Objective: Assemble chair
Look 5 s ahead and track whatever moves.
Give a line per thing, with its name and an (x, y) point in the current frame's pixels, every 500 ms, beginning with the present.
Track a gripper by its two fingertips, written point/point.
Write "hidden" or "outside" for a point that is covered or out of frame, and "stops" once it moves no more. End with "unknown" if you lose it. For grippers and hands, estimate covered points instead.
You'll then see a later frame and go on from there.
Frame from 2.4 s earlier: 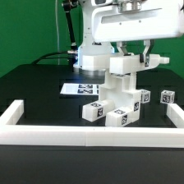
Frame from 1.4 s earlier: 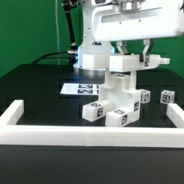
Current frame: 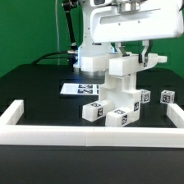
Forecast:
white chair back: (123, 61) (124, 61) (124, 61) (125, 61) (125, 61) (126, 61) (128, 61) stops
gripper: (128, 63)/(140, 62) (130, 63)/(142, 62) (130, 63)/(142, 62) (129, 63)/(142, 62) (130, 62)/(142, 62) (130, 62)/(142, 62) (133, 62)/(145, 62) (133, 62)/(145, 62) (133, 62)/(145, 61) (132, 62)/(144, 61) (134, 62)/(146, 61)

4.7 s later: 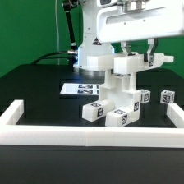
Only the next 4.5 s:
white chair back: (129, 61) (129, 61) (129, 61) (128, 61) (126, 61) (124, 61) (123, 61) (126, 61) stops
gripper: (133, 62)/(146, 61) (134, 61)/(146, 60) (134, 60)/(146, 60) (132, 61)/(144, 60) (128, 61)/(140, 61) (130, 61)/(142, 60) (128, 61)/(140, 60) (128, 61)/(140, 60) (131, 61)/(143, 60) (130, 61)/(143, 59)

